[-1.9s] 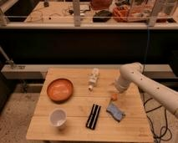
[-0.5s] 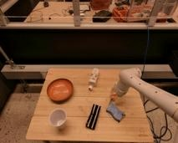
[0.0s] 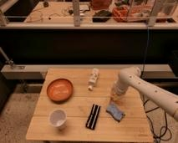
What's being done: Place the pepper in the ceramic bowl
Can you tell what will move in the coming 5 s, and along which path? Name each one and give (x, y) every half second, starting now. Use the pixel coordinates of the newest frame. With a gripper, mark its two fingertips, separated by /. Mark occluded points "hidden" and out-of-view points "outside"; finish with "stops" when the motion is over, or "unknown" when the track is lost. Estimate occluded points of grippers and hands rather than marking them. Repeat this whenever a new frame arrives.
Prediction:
small orange pepper: (113, 97) (108, 93) (103, 90) (98, 87) (94, 86) (90, 86) (85, 85) (79, 84) (74, 84) (71, 85) (69, 85)
robot's right gripper: (113, 95)/(112, 94) (108, 92)/(107, 90) (103, 89)/(102, 88) (100, 87)/(98, 85) (97, 86)/(95, 83) (92, 84)/(91, 83) (84, 83)/(83, 82) (80, 82)/(79, 81) (75, 82)/(74, 81) (70, 82)/(69, 82) (67, 83)/(66, 83)

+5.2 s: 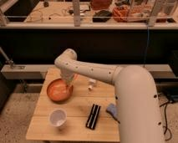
robot's right gripper: (67, 83)/(66, 83) (66, 83)/(65, 83) (66, 84)/(65, 83) (65, 84)/(64, 83) (65, 84)/(64, 83) (65, 84)/(63, 83) (66, 85)/(63, 83) (66, 85)/(63, 83) (67, 86)/(62, 83) stops

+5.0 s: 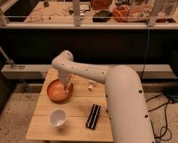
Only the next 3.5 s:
small orange pepper: (66, 87) (66, 87) (66, 87) (66, 87) (66, 87) (66, 87) (66, 89) (67, 91)
robot's right gripper: (67, 86)/(61, 83) (67, 86)/(61, 83) (67, 86)/(61, 83) (67, 86)/(61, 83) (68, 87)/(60, 83) (69, 87)/(59, 83) (69, 87)/(59, 83) (71, 88)/(57, 82)

